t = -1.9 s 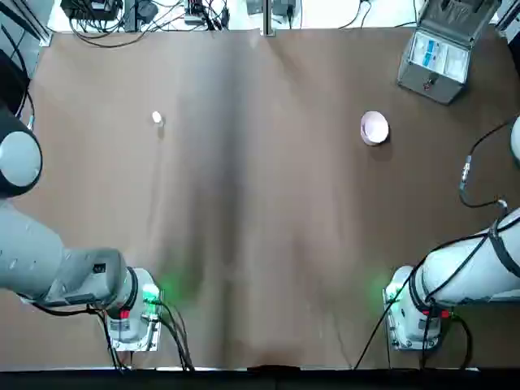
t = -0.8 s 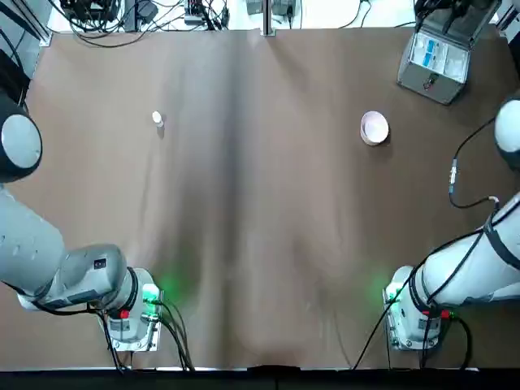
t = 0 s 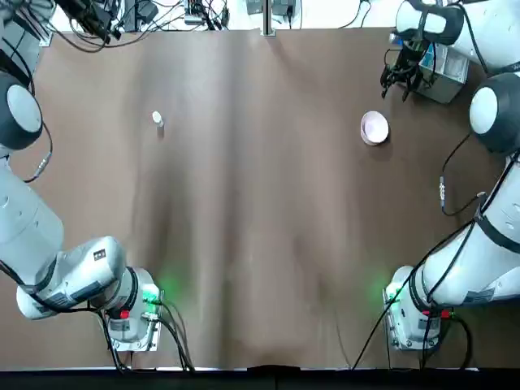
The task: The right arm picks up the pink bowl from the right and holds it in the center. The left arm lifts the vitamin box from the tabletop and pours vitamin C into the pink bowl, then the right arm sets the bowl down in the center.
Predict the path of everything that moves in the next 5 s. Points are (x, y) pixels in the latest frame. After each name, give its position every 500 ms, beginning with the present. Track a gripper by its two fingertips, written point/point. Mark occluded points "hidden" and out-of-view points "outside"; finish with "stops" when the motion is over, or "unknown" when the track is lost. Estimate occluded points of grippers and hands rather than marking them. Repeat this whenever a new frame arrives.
pink bowl: (375, 128) (375, 128) (375, 128) (373, 126) (366, 120) (337, 107) (310, 99) (287, 100) (264, 104) (252, 101) (251, 102)
small white vitamin bottle: (158, 119) (158, 119) (158, 119) (158, 119) (158, 119) (158, 119) (158, 119) (158, 119) (157, 120) (157, 116) (158, 102)
left gripper: (119, 36)/(109, 41) (118, 59)/(117, 65) (128, 70)/(124, 86) (139, 90)/(134, 110) (145, 99)/(140, 124) (153, 105)/(147, 130) (159, 109)/(153, 134) (162, 112)/(157, 134) (163, 119)/(160, 131) (162, 116)/(160, 124) (164, 101)/(161, 110)
right gripper: (383, 97)/(404, 101) (383, 119)/(397, 122) (383, 125)/(389, 127) (383, 126)/(387, 127) (378, 122)/(381, 124) (349, 110)/(353, 111) (322, 103)/(325, 104) (297, 109)/(300, 109) (274, 115)/(277, 115) (260, 112)/(263, 112) (259, 112)/(262, 112)

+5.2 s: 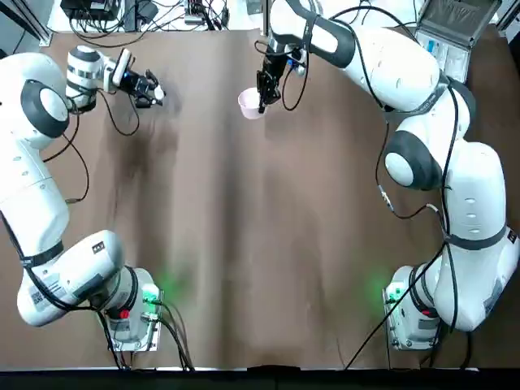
pink bowl: (253, 103) (251, 107) (250, 111) (250, 114) (246, 115) (243, 114) (242, 112) (242, 112) (243, 109) (244, 106) (245, 104)
small white vitamin bottle: (159, 94) (177, 76) (191, 52) (206, 41) (222, 45) (234, 56) (243, 67) (240, 75) (239, 80) (241, 85) (243, 89)
left gripper: (165, 93)/(162, 103) (183, 74)/(179, 85) (196, 50)/(191, 61) (212, 38)/(207, 49) (229, 41)/(223, 52) (241, 52)/(234, 62) (250, 63)/(241, 71) (247, 71)/(237, 77) (246, 77)/(234, 81) (248, 81)/(237, 84) (249, 84)/(238, 86)
right gripper: (260, 113)/(263, 113) (259, 116)/(262, 116) (259, 120)/(262, 120) (259, 123)/(262, 123) (254, 124)/(258, 124) (252, 123)/(255, 123) (251, 121)/(254, 121) (251, 120)/(254, 120) (252, 118)/(255, 118) (252, 114)/(255, 114) (252, 113)/(255, 113)

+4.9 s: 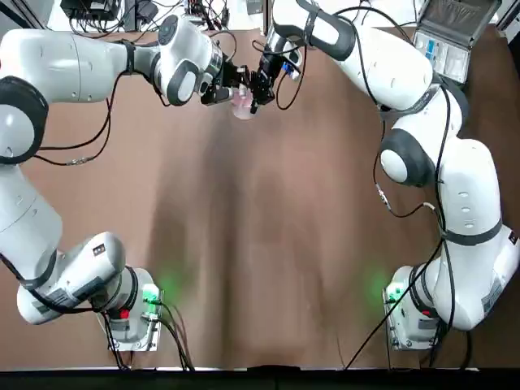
pink bowl: (245, 104) (245, 104) (245, 103) (245, 103) (245, 103) (245, 103) (245, 103) (252, 105) (260, 107) (266, 112) (266, 116)
small white vitamin bottle: (243, 89) (243, 87) (241, 86) (239, 87) (234, 89) (227, 77) (222, 64) (199, 50) (172, 36) (148, 32) (143, 67)
left gripper: (249, 85)/(238, 87) (249, 80)/(240, 83) (247, 79)/(239, 82) (246, 79)/(238, 82) (240, 82)/(230, 85) (233, 74)/(225, 82) (227, 60)/(222, 73) (204, 47)/(201, 60) (176, 35)/(175, 46) (153, 34)/(152, 43) (149, 67)/(147, 77)
right gripper: (252, 113)/(255, 113) (252, 113)/(255, 113) (252, 112)/(256, 112) (253, 112)/(256, 112) (253, 112)/(256, 112) (253, 112)/(256, 112) (253, 112)/(257, 112) (260, 114)/(264, 114) (268, 117)/(272, 117) (274, 121)/(278, 121) (275, 126)/(278, 126)

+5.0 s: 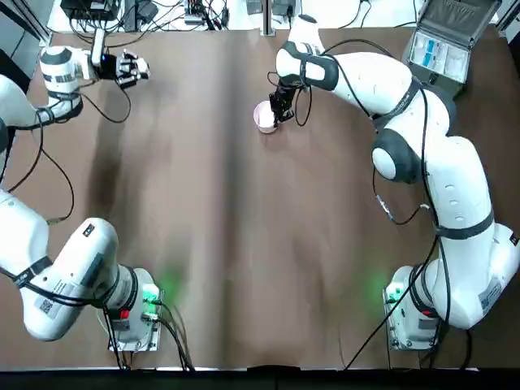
small white vitamin bottle: (143, 67) (151, 90) (158, 102) (160, 106) stops
left gripper: (149, 67)/(147, 77) (156, 89)/(153, 99) (162, 101)/(159, 110) (165, 104)/(162, 114) (165, 104)/(163, 116) (165, 101)/(163, 117) (161, 87)/(158, 111) (157, 65)/(154, 92) (161, 43)/(157, 69) (177, 28)/(171, 53) (184, 22)/(179, 44)
right gripper: (275, 126)/(278, 126) (272, 120)/(282, 124) (275, 100)/(283, 110) (295, 86)/(306, 95) (339, 55)/(355, 63) (378, 29)/(398, 36) (397, 23)/(423, 28) outside outside outside outside

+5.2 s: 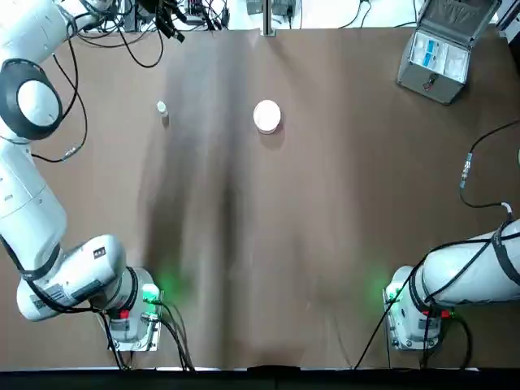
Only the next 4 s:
left gripper: (187, 19)/(182, 41) (200, 13)/(193, 29) (199, 5)/(191, 21) (182, 0)/(176, 11) outside outside outside outside outside

